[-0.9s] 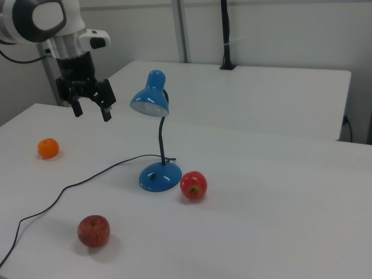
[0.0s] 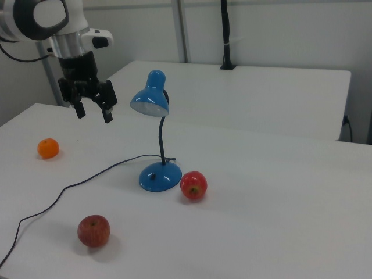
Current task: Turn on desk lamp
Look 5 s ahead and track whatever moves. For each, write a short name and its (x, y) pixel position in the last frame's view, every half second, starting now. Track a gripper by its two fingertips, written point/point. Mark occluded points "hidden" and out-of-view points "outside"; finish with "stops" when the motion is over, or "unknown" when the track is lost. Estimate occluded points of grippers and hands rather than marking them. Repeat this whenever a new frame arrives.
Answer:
black two-finger gripper: (81, 117)/(109, 121) (91, 124)/(103, 125) (106, 137)/(109, 136) (126, 157)/(129, 156) (146, 177)/(149, 176) (150, 178)/(152, 177) (152, 177)/(154, 176) stops

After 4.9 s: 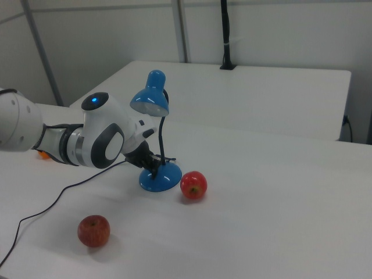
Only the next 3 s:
black two-finger gripper: (153, 177)/(155, 176) (153, 177)/(156, 176) (153, 177)/(155, 176) (151, 177)/(154, 176) (131, 167)/(134, 166) (112, 157)/(115, 156) (97, 136)/(115, 136)

